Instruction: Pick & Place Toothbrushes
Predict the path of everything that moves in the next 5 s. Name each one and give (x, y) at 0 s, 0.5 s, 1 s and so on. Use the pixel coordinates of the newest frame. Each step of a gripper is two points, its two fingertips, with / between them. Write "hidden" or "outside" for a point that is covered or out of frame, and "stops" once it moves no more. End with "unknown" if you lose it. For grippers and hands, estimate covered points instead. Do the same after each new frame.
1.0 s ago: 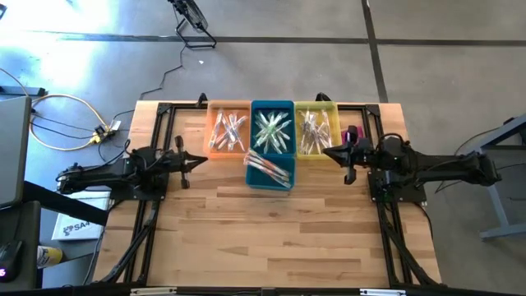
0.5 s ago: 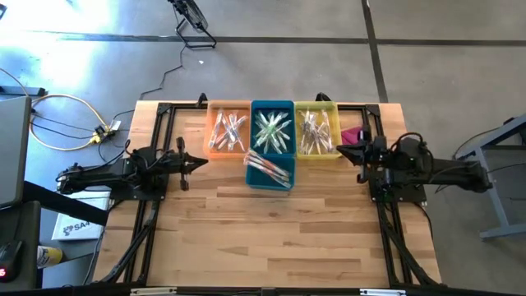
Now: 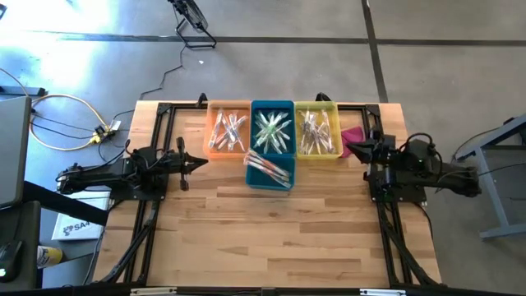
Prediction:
robot's right gripper: (345, 144)/(345, 144) (342, 146)/(342, 146) (333, 154)/(333, 154) stops

